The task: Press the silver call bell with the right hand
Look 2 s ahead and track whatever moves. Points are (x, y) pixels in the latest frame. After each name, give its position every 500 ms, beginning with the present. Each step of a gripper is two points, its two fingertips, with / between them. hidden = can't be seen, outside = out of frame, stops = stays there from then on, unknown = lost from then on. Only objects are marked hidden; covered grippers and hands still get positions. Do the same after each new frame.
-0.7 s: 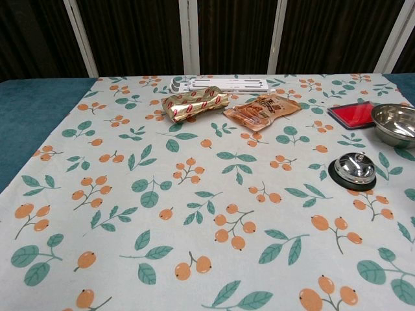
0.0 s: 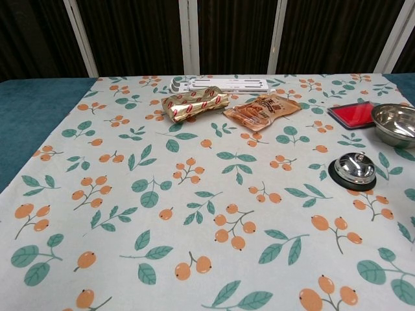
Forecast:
silver call bell: (353, 172) (353, 172) (353, 172) (343, 174) (342, 175)
right gripper: outside (379, 165)/(359, 115) (341, 190)/(326, 145) (328, 188)/(314, 146) (364, 136)/(345, 86)

